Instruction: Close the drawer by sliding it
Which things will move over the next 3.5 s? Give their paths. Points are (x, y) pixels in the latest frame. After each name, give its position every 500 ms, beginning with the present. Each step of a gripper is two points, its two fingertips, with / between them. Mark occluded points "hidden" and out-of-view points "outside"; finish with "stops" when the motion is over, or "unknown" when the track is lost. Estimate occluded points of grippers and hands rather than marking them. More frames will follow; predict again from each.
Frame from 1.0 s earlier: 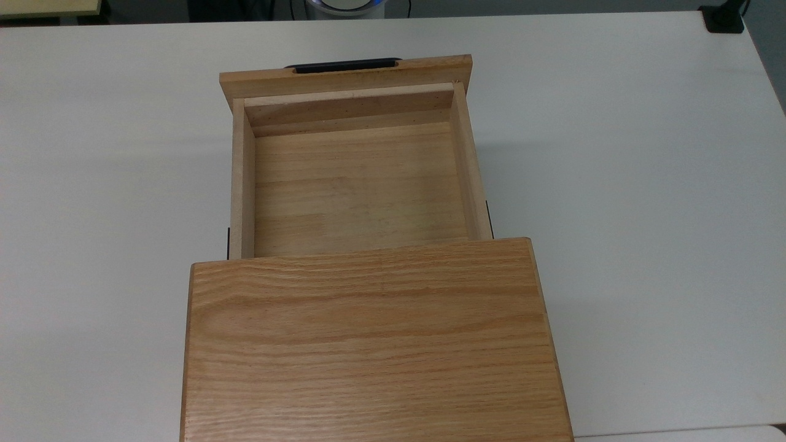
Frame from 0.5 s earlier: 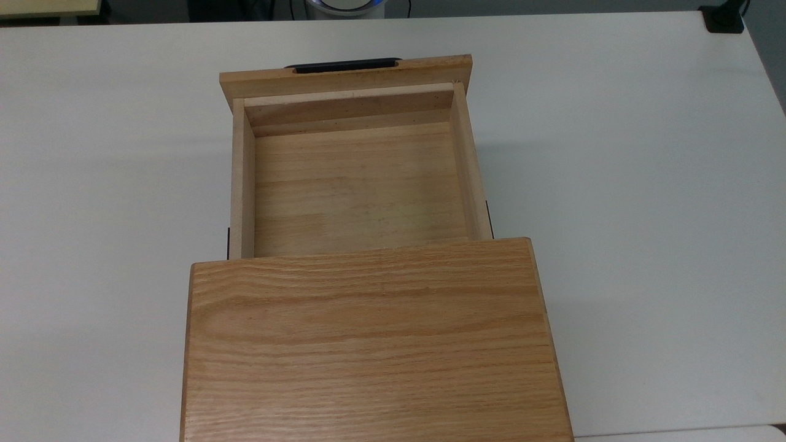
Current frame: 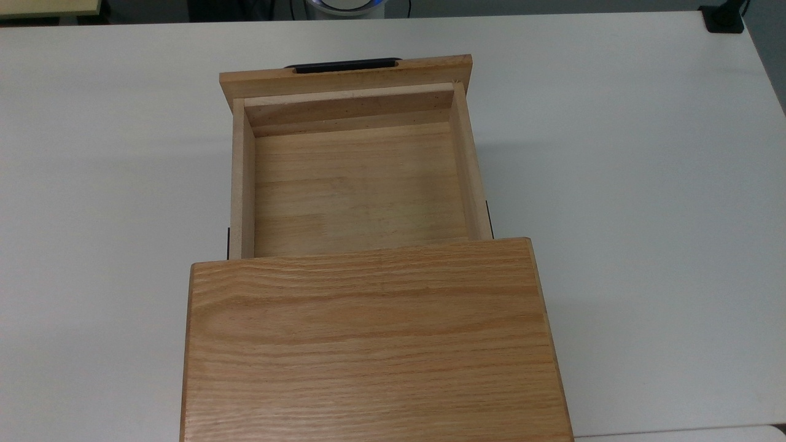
wooden drawer with black handle: (356, 171) (356, 171) (360, 219) (367, 314) (372, 371) stops
black robot gripper: outside (317, 39)/(323, 39) (337, 125)/(343, 125) (346, 216)/(354, 216) (352, 264)/(359, 264) (343, 197)/(353, 197) (297, 62)/(342, 64) (264, 26)/(340, 31)

